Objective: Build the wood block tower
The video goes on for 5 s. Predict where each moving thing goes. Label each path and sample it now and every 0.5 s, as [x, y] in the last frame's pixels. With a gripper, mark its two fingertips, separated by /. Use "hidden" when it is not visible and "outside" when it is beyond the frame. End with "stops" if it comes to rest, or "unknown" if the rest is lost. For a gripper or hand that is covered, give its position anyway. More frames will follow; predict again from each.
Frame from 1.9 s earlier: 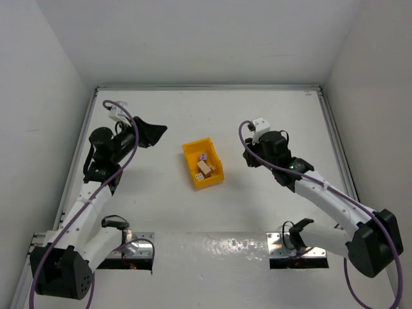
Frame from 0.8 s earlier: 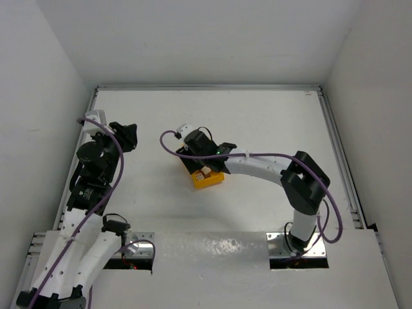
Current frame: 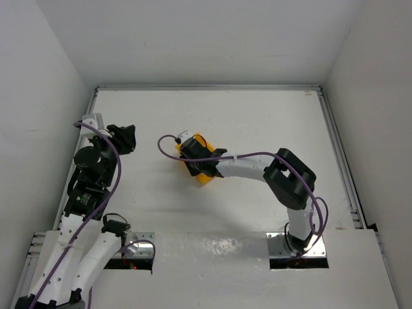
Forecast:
yellow plastic bin: [198, 158] [195, 153] [189, 159] [189, 162] [196, 161] [196, 160] [195, 156] [194, 161] [191, 163] stops
dark brown rectangular block: hidden hidden hidden hidden hidden hidden [201, 169] [202, 171] [207, 172] [217, 171] [216, 171]
light wood cube: hidden hidden hidden hidden hidden [216, 184] [240, 206] [247, 213] stops
robot's left gripper: [125, 126]/[132, 125] [126, 126]/[133, 125] [128, 126]/[134, 125] [128, 126]/[134, 125] [130, 127]/[136, 126] [133, 127]/[139, 126] [135, 128]/[141, 127] [137, 128]/[143, 127] stops
robot's right gripper: [191, 167]/[192, 167] [187, 158]/[188, 158] [185, 159]/[186, 159] [188, 158]/[188, 158] [196, 155]/[196, 156] [196, 155]/[196, 155] [196, 153]/[196, 154] [194, 155]/[194, 156] [191, 159]/[191, 160] stops

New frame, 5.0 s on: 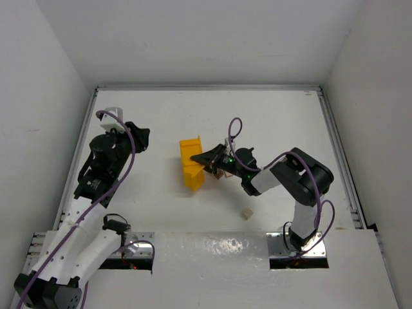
yellow plastic bin: [192, 164] [188, 156] [187, 155] [185, 161] [186, 161] [182, 155] [213, 129] [261, 129] [284, 131] [288, 134] [288, 134]
robot's right gripper: [192, 158]/[192, 159] [189, 147]/[189, 148] [187, 152]/[187, 152] [185, 157]/[185, 158] [189, 156]/[189, 157] [183, 151]/[183, 152] [209, 131]/[209, 132] [250, 129]/[252, 129] [272, 137]/[273, 136] [269, 138]/[282, 138] [267, 146]/[267, 146]

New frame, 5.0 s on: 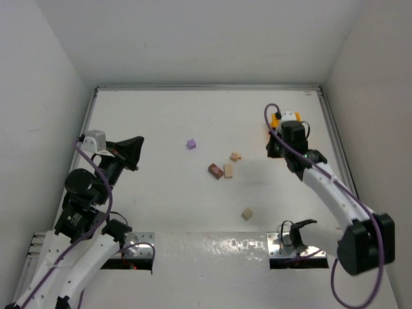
dark brown rectangular block: [216, 171] [216, 171] [216, 171] [216, 171] [216, 171] [216, 171] [216, 172] [222, 176] [225, 179] [225, 179] hidden
light wood cube: [247, 213] [247, 213] [247, 213] [232, 197] [217, 185] [213, 183] stops
robot's right gripper: [266, 146]/[266, 146] [256, 196]/[256, 196] [256, 221]/[256, 221] [237, 203]/[237, 203] [220, 185]/[221, 185] [216, 167]/[218, 167] [210, 169]/[217, 165] [220, 176]/[223, 172] [219, 177]/[225, 169] [230, 174]/[230, 174] [220, 184]/[220, 184]

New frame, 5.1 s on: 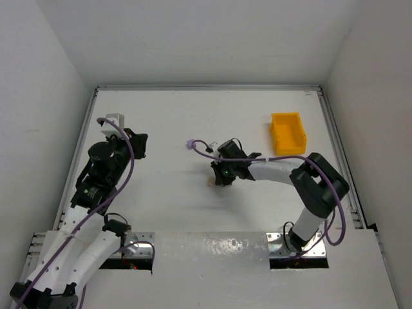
light wood cube: [212, 182] [195, 182] [189, 182] stops
robot's left gripper: [143, 133]/[144, 133] [143, 133]/[144, 133] [144, 133]/[144, 133] [143, 133]/[144, 133] [144, 133]/[144, 133] [145, 133]/[146, 133] [145, 133]/[146, 133] [146, 133]/[147, 133] [146, 133]/[147, 133] [143, 133]/[144, 133] [140, 143]/[141, 143]
robot's right gripper: [217, 183]/[217, 183] [207, 176]/[214, 171] [218, 184]/[233, 177] [215, 189]/[230, 184] [211, 180]/[226, 174] [224, 165]/[227, 164] [232, 168]/[239, 166] [230, 173]/[238, 169] [231, 171]/[235, 169] [236, 162]/[240, 160] [224, 175]/[229, 174]

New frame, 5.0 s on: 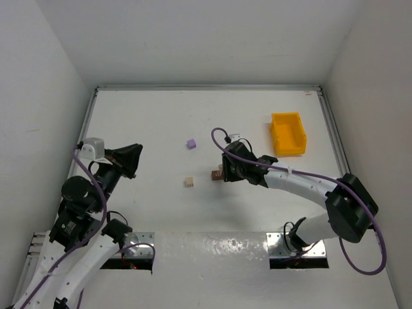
robot's left gripper: [140, 143]/[141, 143] [131, 149]/[132, 149] [132, 150]/[133, 150] [132, 150]/[133, 150] [132, 150]/[133, 150] [132, 151]/[133, 151] [132, 151]/[133, 151] [132, 151]/[133, 151] [132, 150]/[133, 151] [139, 149]/[140, 149] [135, 146]/[137, 145]
robot's right gripper: [224, 175]/[229, 174] [220, 177]/[225, 177] [219, 175]/[224, 175] [219, 175]/[224, 176] [219, 176]/[224, 176] [219, 176]/[224, 177] [217, 177]/[224, 177] [215, 177]/[224, 177] [222, 172]/[233, 171] [207, 150]/[211, 148] [187, 135]/[199, 130]

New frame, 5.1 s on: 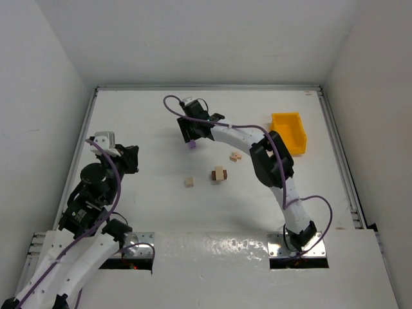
small purple cube: [191, 144] [191, 144] hidden hidden hidden hidden hidden hidden hidden hidden [220, 173]
robot's right gripper: [187, 136]/[198, 132] [187, 139]/[196, 136] [192, 144]/[197, 142] [204, 125]/[210, 124] [223, 162]/[228, 160] [216, 167]/[222, 166] [216, 168]/[221, 167] [216, 170]/[222, 169] [216, 172]/[223, 171] [215, 172]/[225, 170] [214, 161]/[226, 159]

